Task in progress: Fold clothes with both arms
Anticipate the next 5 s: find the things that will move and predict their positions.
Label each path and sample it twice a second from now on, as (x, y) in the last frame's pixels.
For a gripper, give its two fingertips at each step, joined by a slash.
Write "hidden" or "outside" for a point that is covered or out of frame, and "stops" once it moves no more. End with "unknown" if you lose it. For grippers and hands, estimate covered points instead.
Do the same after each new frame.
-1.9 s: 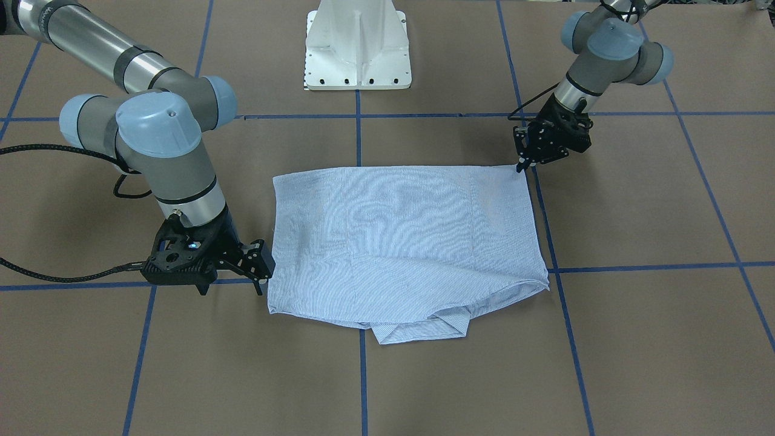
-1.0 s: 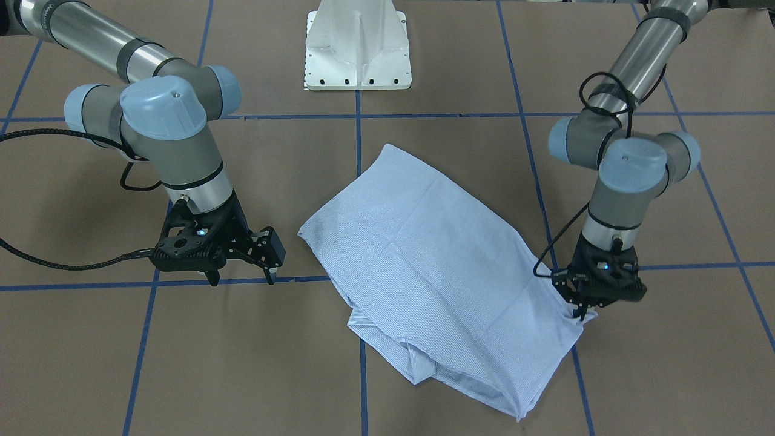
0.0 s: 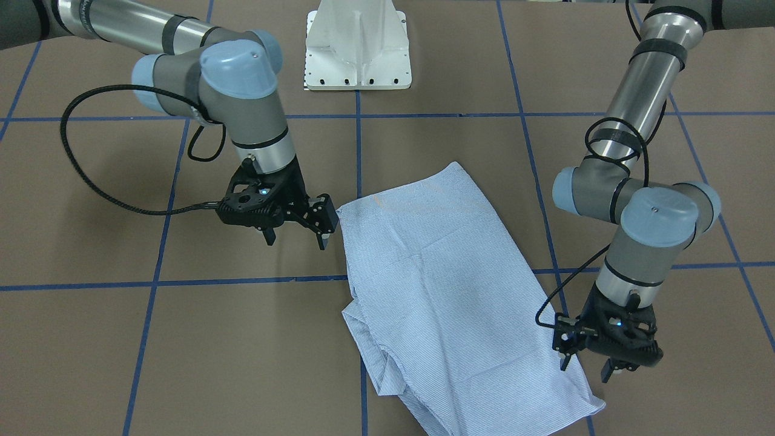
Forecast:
robot's left gripper: (601, 380)/(565, 370) (607, 356)/(554, 338) (605, 354)/(553, 336) (607, 352)/(555, 334) (608, 351)/(556, 333) (607, 351)/(555, 333) (607, 351)/(555, 333) (608, 351)/(555, 333) (607, 351)/(555, 333) (595, 328)/(544, 309) (538, 220)/(498, 201)
robot's right gripper: (321, 247)/(273, 243) (351, 219)/(313, 204) (361, 219)/(327, 204) (368, 232)/(337, 217) (368, 234)/(338, 219) (367, 232)/(335, 217) (366, 230)/(335, 215) (367, 227)/(346, 217) (364, 222)/(362, 221) stops

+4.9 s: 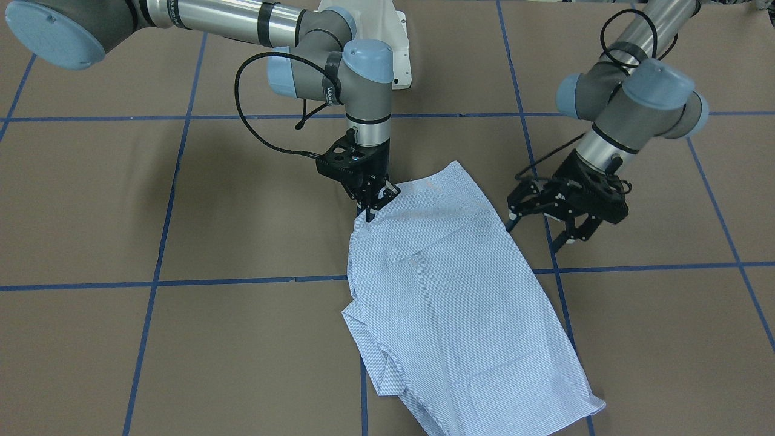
light blue striped garment: (458, 311) (458, 311) (458, 311) (458, 311) (458, 311) (458, 312) (443, 293) (409, 249) (376, 206) (357, 190) (360, 218)
robot's left gripper: (553, 253)/(510, 234) (507, 175)/(471, 161) (479, 179)/(448, 173) (464, 181)/(441, 179) (460, 177)/(438, 174) (450, 175)/(449, 175) (443, 153)/(443, 152) (423, 97)/(422, 97) (419, 62)/(418, 61) (408, 98)/(408, 98) (417, 180)/(417, 180)
robot's right gripper: (369, 220)/(367, 219) (367, 222)/(365, 221) (368, 221)/(365, 220) (367, 221)/(365, 220) (367, 222)/(365, 221) (366, 223)/(364, 222) (343, 209)/(341, 208) (316, 114)/(314, 114) (296, 67)/(294, 67) (296, 120)/(294, 120) (303, 196)/(301, 195)

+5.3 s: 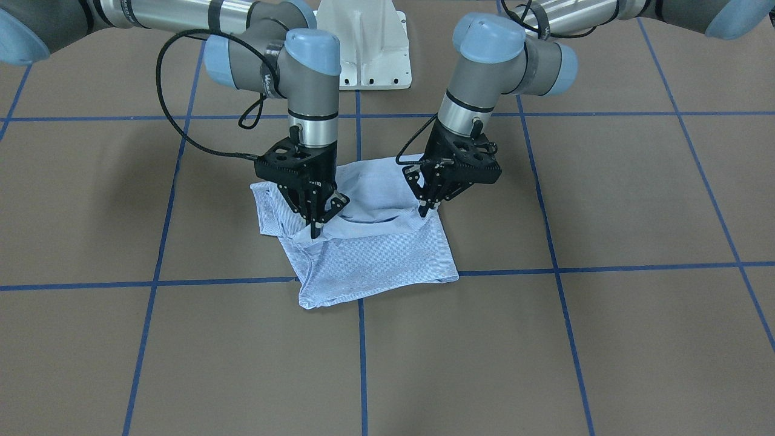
robot's left gripper: (424, 215)/(423, 215) (433, 254)/(432, 254) (459, 273)/(443, 272) (528, 283)/(479, 269) (678, 289)/(620, 266) outside outside outside outside outside outside
robot's right gripper: (314, 236)/(311, 235) (320, 268)/(318, 267) (331, 280)/(321, 278) (330, 294)/(286, 286) (195, 281)/(139, 280) outside outside outside stops

